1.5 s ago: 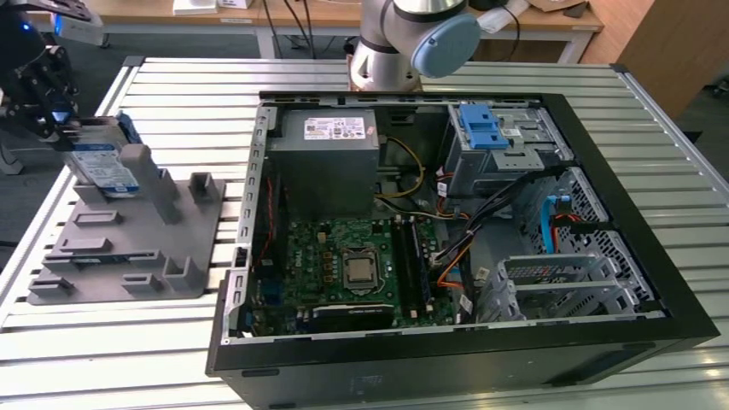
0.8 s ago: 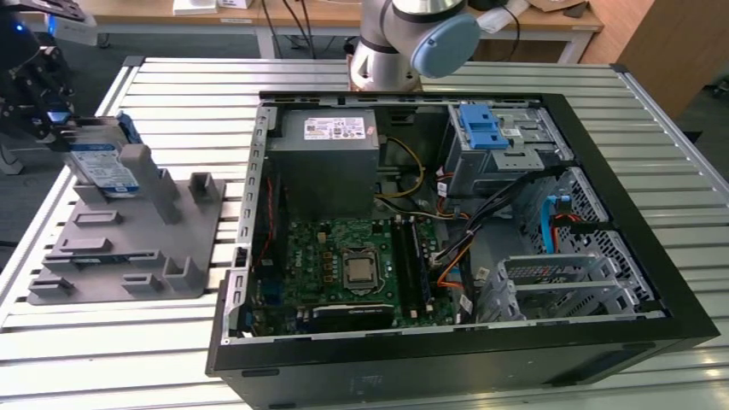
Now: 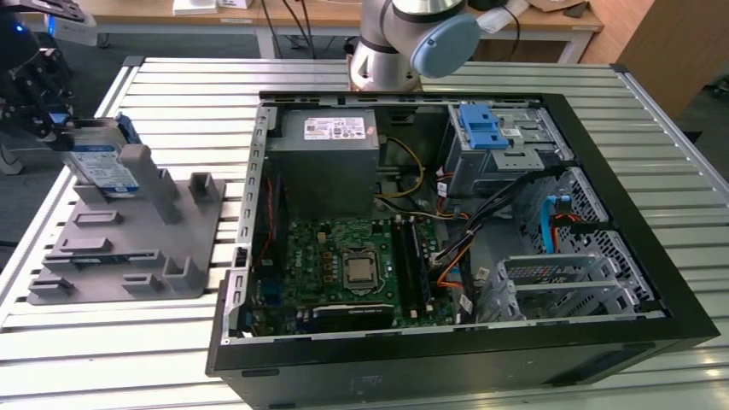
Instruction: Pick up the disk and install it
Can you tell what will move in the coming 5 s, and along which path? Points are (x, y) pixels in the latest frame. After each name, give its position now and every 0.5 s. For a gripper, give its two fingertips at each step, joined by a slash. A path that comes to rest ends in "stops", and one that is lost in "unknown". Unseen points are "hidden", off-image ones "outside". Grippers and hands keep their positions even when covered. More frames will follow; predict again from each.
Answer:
hard disk in blue caddy: (111, 162) (109, 160) (108, 158) (105, 154) (101, 149) (97, 143) (90, 134) (83, 124) (76, 114) (69, 105) (68, 102)
gripper: (74, 137)/(65, 151) (74, 137)/(65, 151) (71, 134)/(63, 148) (67, 128)/(58, 142) (63, 122)/(54, 136) (58, 116)/(48, 130) (53, 108)/(43, 122) (46, 99)/(35, 113) (38, 88)/(27, 102) (30, 78)/(19, 92) (24, 68)/(12, 82)

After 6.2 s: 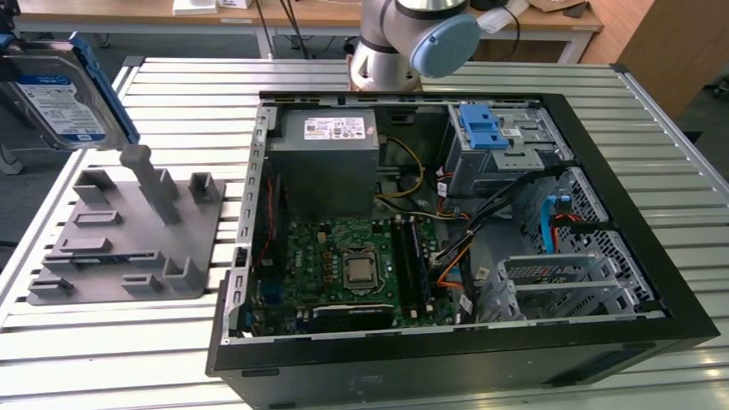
hard disk in blue caddy: (64, 96) (64, 96) (64, 96) (63, 95) (62, 93) (60, 90) (58, 87) stops
gripper: (24, 68)/(12, 82) (24, 67)/(12, 81) (24, 67)/(11, 81) (23, 66)/(11, 81) (22, 65)/(10, 79) (18, 60)/(6, 74) (15, 55)/(2, 69) (14, 54)/(1, 68) stops

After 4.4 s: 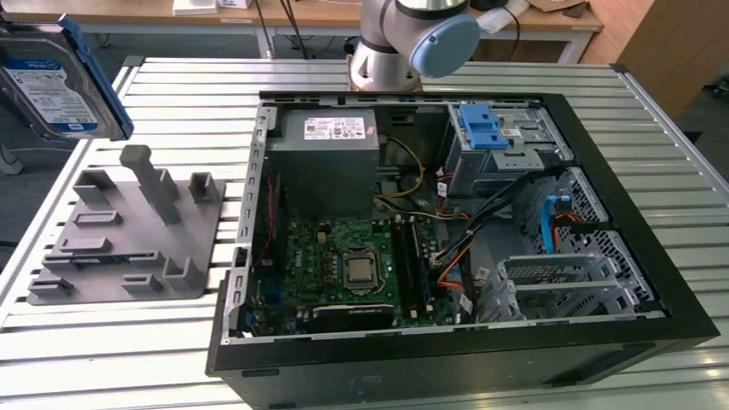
hard disk in blue caddy: (56, 84) (55, 84) (54, 82) (51, 80) (49, 76) (45, 70) (37, 60) (30, 49) (22, 39) (16, 30) (10, 21)
gripper: (13, 52)/outside (12, 51)/outside (11, 50)/outside (9, 48)/outside (7, 45)/outside (2, 38)/outside outside outside outside outside outside

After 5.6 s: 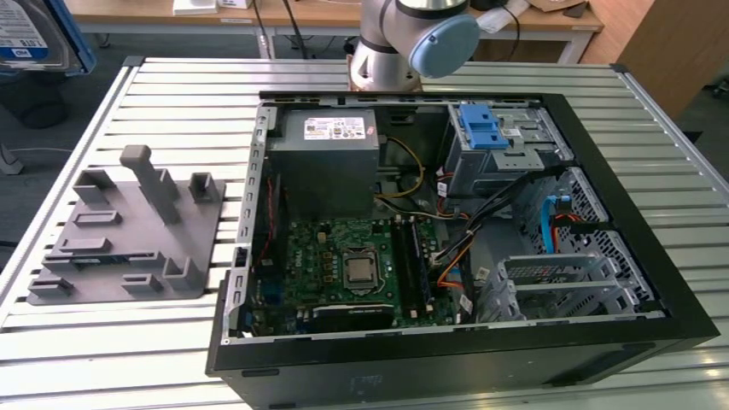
hard disk in blue caddy: (3, 10) (4, 10) (7, 10) (11, 9) (14, 9) (17, 9) (21, 9) (22, 9) (23, 9) (42, 9) (61, 9)

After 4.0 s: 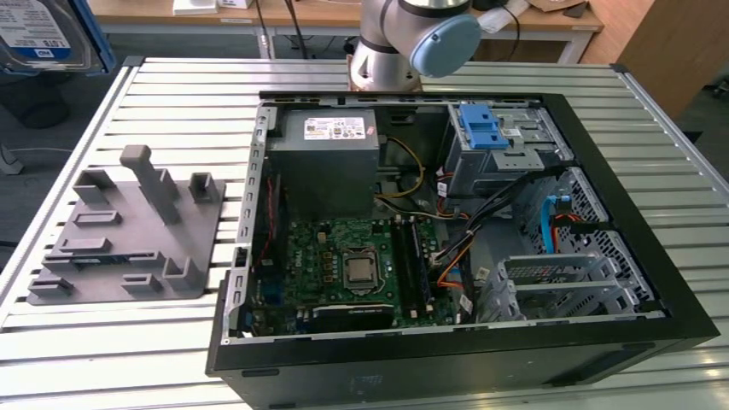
hard disk in blue caddy: (23, 9) (42, 9) (61, 9) (81, 9) (100, 9) (106, 9) (108, 9) (109, 9) (112, 9) (115, 9) (119, 9)

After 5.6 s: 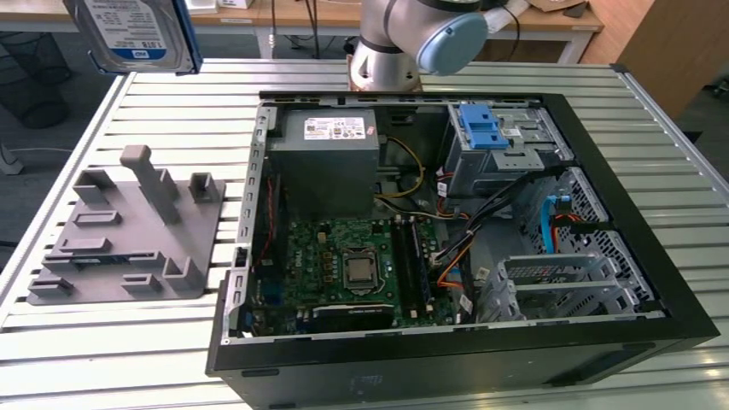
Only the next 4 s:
hard disk in blue caddy: (123, 9) (130, 9) (136, 9) (143, 9) (149, 9) (153, 9) (158, 9) (162, 10) (165, 11)

